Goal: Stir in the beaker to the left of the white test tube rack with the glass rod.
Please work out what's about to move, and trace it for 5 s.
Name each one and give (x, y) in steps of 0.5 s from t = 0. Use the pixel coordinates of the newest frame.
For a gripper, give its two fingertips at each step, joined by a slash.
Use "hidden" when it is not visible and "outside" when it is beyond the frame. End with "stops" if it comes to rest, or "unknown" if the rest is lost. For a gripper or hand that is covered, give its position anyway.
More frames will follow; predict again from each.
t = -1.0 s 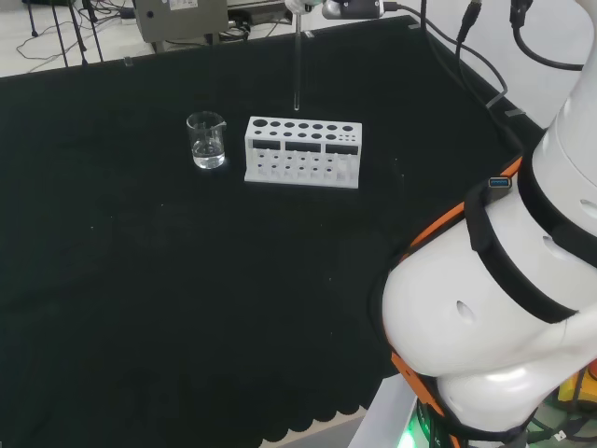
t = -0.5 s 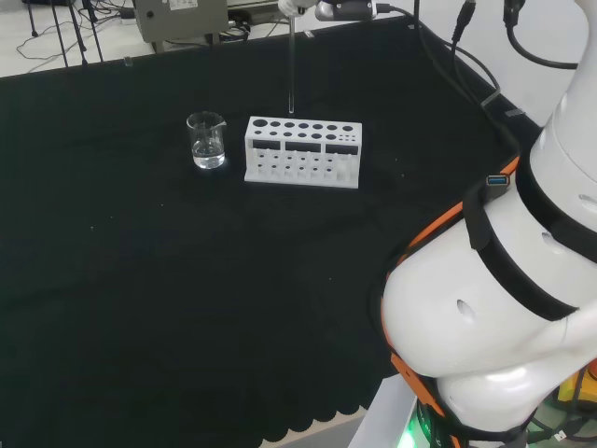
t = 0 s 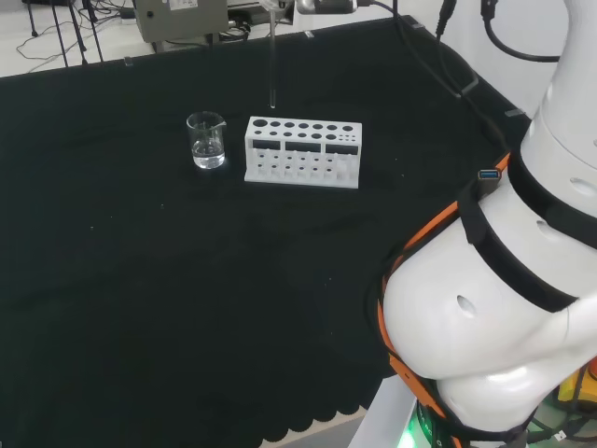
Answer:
glass stirring rod: (272, 52) (241, 37) (217, 44) (208, 53) (207, 65) (208, 77) (208, 89) (208, 98) (206, 104) (202, 106) (206, 97)
robot gripper with white fingertips: (267, 5)/(276, 6) outside outside (201, 5)/(210, 6) (199, 17)/(208, 19) (199, 31)/(208, 32) (199, 44)/(208, 46) (199, 54)/(208, 56) (196, 63)/(206, 64) (193, 66)/(202, 68) (196, 54)/(205, 56)

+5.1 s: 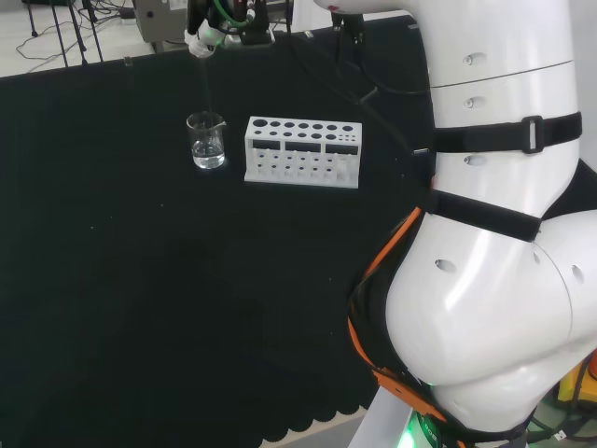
glass stirring rod: (207, 95) (210, 91) (193, 98) (197, 95) (199, 92) (196, 91) (194, 91) (204, 91) (220, 91) (213, 98) (189, 100)
robot gripper with white fingertips: (197, 51)/(206, 53) (200, 47)/(209, 49) (184, 55)/(193, 57) (187, 51)/(197, 53) (190, 47)/(199, 49) (187, 47)/(196, 49) (184, 46)/(194, 48) (195, 46)/(204, 48) (216, 46)/(226, 48) (205, 54)/(215, 56) (180, 57)/(189, 59)

